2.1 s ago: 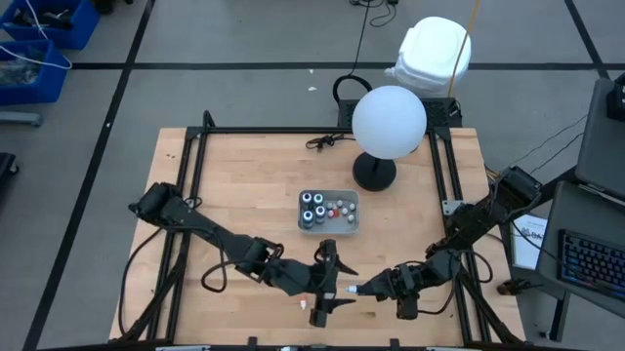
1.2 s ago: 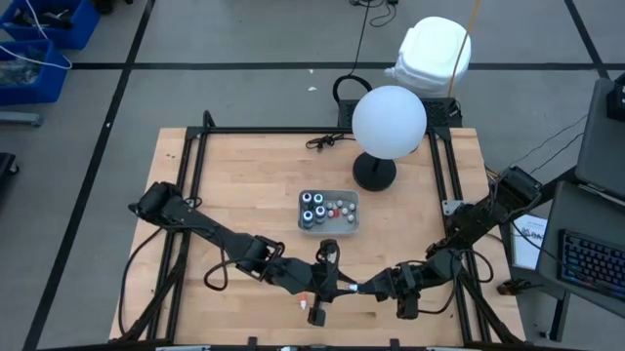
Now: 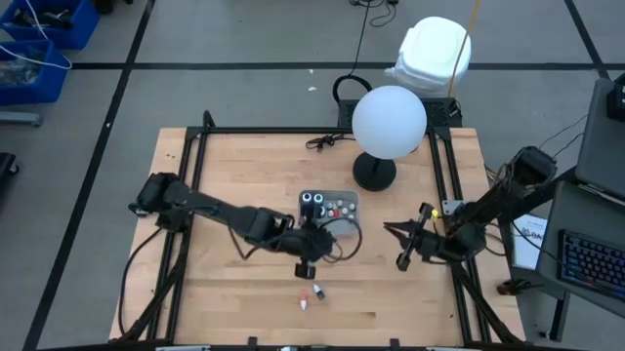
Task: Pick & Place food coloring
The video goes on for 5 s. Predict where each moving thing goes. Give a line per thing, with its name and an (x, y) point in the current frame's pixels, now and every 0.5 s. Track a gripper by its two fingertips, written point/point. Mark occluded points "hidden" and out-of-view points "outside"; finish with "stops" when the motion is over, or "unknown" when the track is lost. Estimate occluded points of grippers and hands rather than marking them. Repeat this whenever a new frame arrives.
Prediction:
robot's left gripper: (329, 239)/(329, 243) (336, 212)/(335, 215) (335, 210)/(333, 213) (334, 211)/(332, 214) (330, 218)/(327, 221) (328, 222)/(325, 224) (326, 220)/(323, 223) (332, 213)/(325, 222) (338, 217)/(328, 227) (277, 213)/(277, 214) (250, 263)/(250, 263)
robot's right gripper: (383, 225)/(384, 224) (393, 214)/(393, 214) (393, 213)/(393, 213) (394, 212)/(394, 212) (395, 212)/(395, 212) (395, 212)/(395, 212) (395, 212)/(395, 212) (395, 212)/(395, 212) (395, 212)/(395, 211) (393, 214)/(393, 214) (387, 210)/(387, 210)

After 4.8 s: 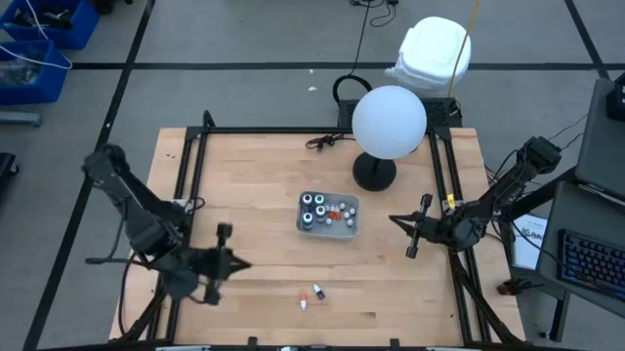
dark blue food coloring bottle with white cap: (318, 292) (318, 292) (318, 292) (318, 292) (318, 292) (321, 292) (323, 288) (323, 286) (312, 269) (310, 263) (307, 257)
robot's left gripper: (255, 262)/(255, 262) (237, 231)/(237, 232) (245, 229)/(245, 229) (247, 216)/(247, 219) (248, 219)/(248, 222) (247, 227)/(247, 230) (247, 227)/(247, 230) (246, 232)/(245, 236) (251, 242)/(250, 245) (277, 257)/(276, 261) (301, 247)/(298, 263)
robot's right gripper: (389, 216)/(389, 216) (378, 212)/(378, 212) (365, 232)/(365, 232) (328, 295)/(328, 295) (319, 312)/(320, 304) (317, 295)/(322, 283) (323, 294)/(326, 284) (322, 286)/(323, 283) (312, 269)/(313, 265) (309, 249)/(311, 246) (309, 248)/(310, 245)

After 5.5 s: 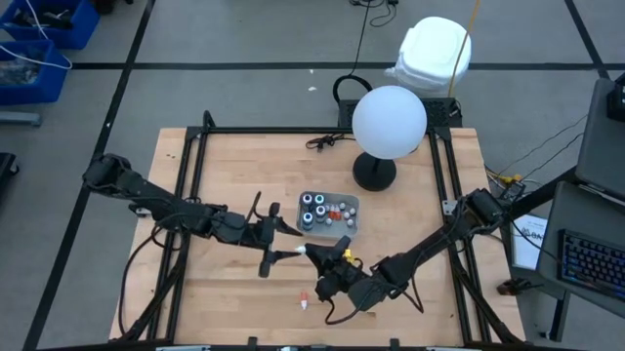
robot's left gripper: (305, 236)/(302, 255) (304, 242)/(302, 255) (303, 245)/(302, 250) (303, 247)/(302, 252) (302, 247)/(301, 251) (315, 232)/(314, 236) (334, 226)/(332, 228) (333, 203)/(330, 205) (332, 204)/(329, 206) (344, 217)/(340, 218) (340, 217)/(337, 218)
robot's right gripper: (306, 247)/(307, 244) (303, 243)/(304, 240) (302, 243)/(303, 240) (302, 246)/(303, 241) (318, 253)/(322, 245) (358, 245)/(359, 244) (373, 233)/(373, 233) (379, 222)/(379, 222) stops

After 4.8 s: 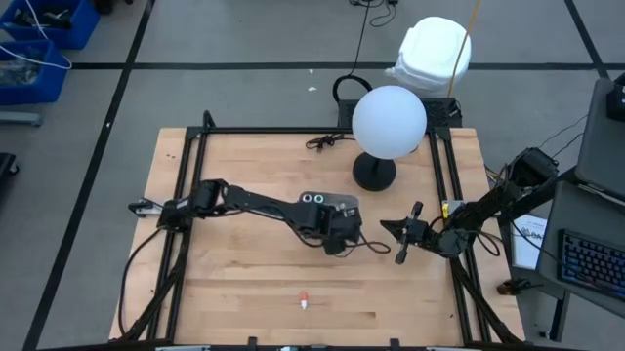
robot's left gripper: (340, 219)/(337, 220) (340, 220)/(337, 221) (342, 221)/(335, 221) (346, 217)/(341, 217) (302, 199)/(302, 199) (248, 204)/(248, 204) (244, 211)/(244, 211) (247, 208)/(247, 209) stops
robot's right gripper: (380, 221)/(380, 221) (380, 221)/(380, 221) (380, 221)/(380, 221) (380, 221)/(380, 221) (380, 221)/(380, 221) (378, 227)/(378, 227) (361, 248)/(361, 248) (331, 298)/(331, 298) (310, 321)/(305, 312) (311, 313)/(300, 306) (311, 303)/(300, 300)

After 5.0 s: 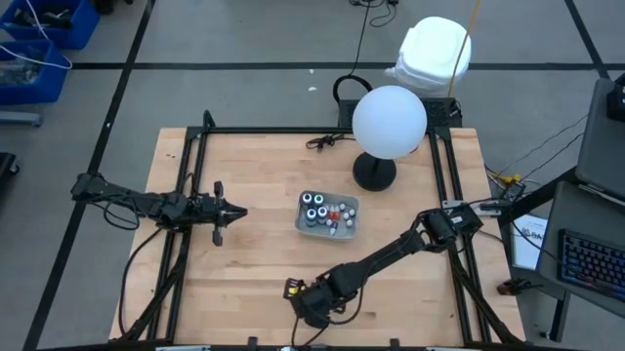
red food coloring bottle with white cap: hidden hidden hidden hidden hidden hidden hidden (331, 210) (326, 207) (301, 231) (276, 241)
robot's left gripper: (248, 211)/(249, 213) (249, 211)/(249, 214) (249, 211)/(249, 214) (249, 211)/(249, 214) (249, 211)/(249, 214) (249, 214)/(249, 217) (249, 218)/(249, 220) (249, 217)/(249, 219) (248, 214)/(248, 216) (257, 222)/(252, 237) (281, 248)/(275, 266)
robot's right gripper: (311, 303)/(300, 300) (308, 303)/(296, 301) (307, 304)/(296, 301) (305, 301)/(301, 299) (301, 300)/(298, 299) (285, 297)/(283, 295) (290, 259)/(289, 255) (332, 207)/(332, 205) (326, 206)/(327, 203) (297, 233)/(297, 230) (271, 243)/(271, 240)

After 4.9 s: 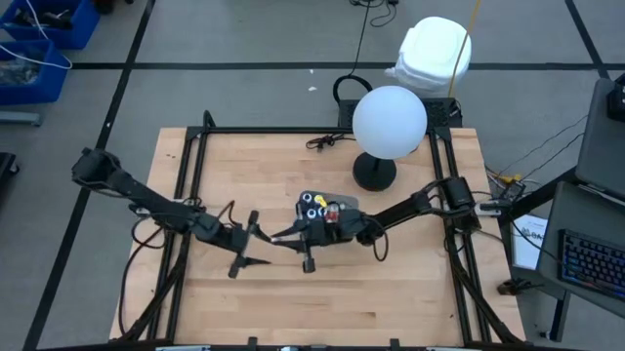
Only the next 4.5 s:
red food coloring bottle with white cap: (275, 239) (278, 250) (278, 253) (277, 251) (278, 251) (278, 251) hidden hidden hidden hidden
robot's left gripper: (278, 245)/(271, 263) (284, 249)/(280, 262) (283, 249)/(279, 263) (283, 250)/(281, 257) (283, 250)/(282, 255) (284, 248)/(283, 253) (286, 244)/(285, 248) (281, 245)/(280, 249) stops
robot's right gripper: (273, 240)/(273, 237) (274, 250)/(274, 247) (275, 253)/(275, 250) (275, 249)/(274, 245) (274, 250)/(273, 242) (286, 245)/(285, 233) (282, 254)/(278, 244) (284, 256)/(279, 249) (281, 250)/(276, 244) (279, 251)/(275, 246)

